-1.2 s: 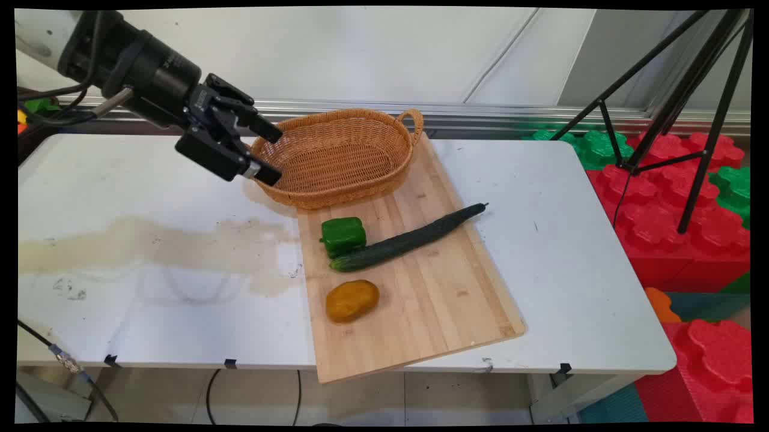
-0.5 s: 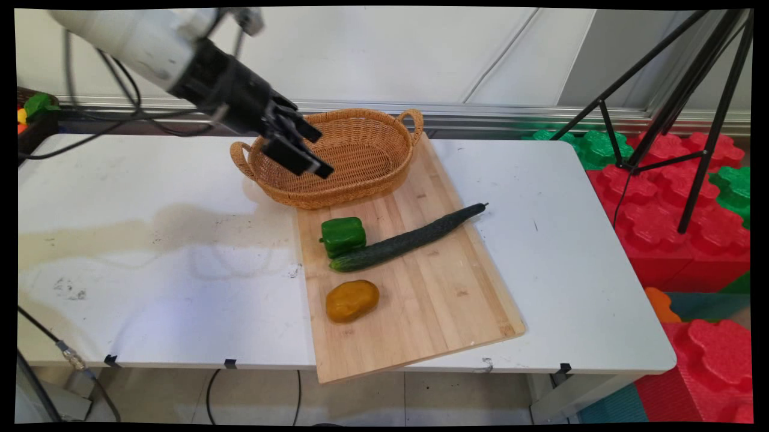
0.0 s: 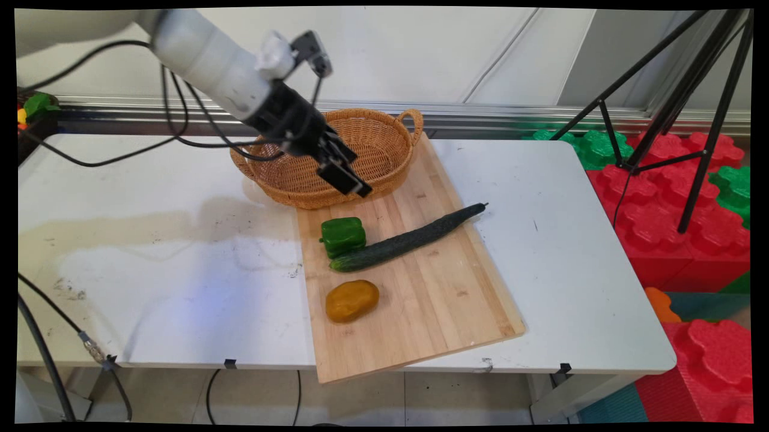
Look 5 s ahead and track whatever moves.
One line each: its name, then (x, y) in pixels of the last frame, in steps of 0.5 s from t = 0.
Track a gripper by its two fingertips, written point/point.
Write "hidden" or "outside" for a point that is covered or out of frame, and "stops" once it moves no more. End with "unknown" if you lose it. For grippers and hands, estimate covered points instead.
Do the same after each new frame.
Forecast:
long dark green cucumber: (406, 241) (406, 241) (406, 241) (406, 241) (406, 241) (406, 240) (407, 236) (409, 229) (409, 215) (404, 191) (382, 165)
black robot gripper: (368, 192)/(354, 158) (392, 218)/(378, 184) (400, 236)/(391, 204) (405, 245)/(397, 215) (411, 250)/(402, 222) (412, 250)/(405, 229) (412, 244)/(407, 228) (413, 236)/(408, 221) (412, 223)/(407, 208) (400, 200)/(398, 185) (374, 174)/(373, 160)

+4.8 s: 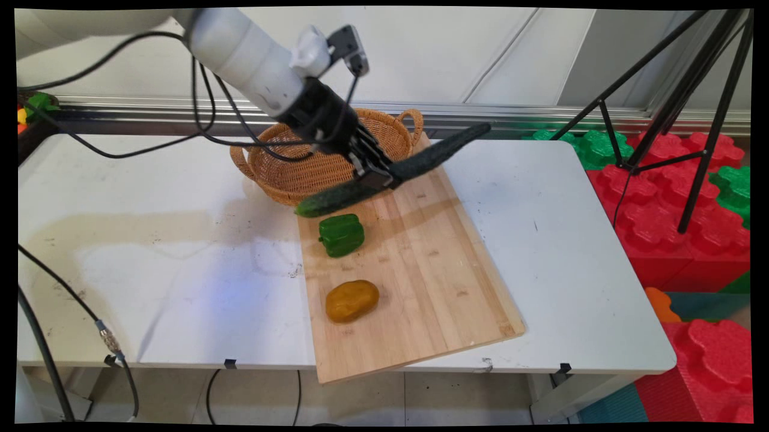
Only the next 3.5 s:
long dark green cucumber: (393, 174) (365, 150) (340, 136) (317, 130) (315, 135) (328, 136) (336, 143) (341, 150)
black robot gripper: (386, 184)/(384, 169) (355, 160)/(355, 145) (329, 145)/(329, 131) (305, 138)/(307, 125) (307, 143)/(309, 129) (320, 145)/(321, 131) (329, 151)/(329, 137) (334, 157)/(334, 144)

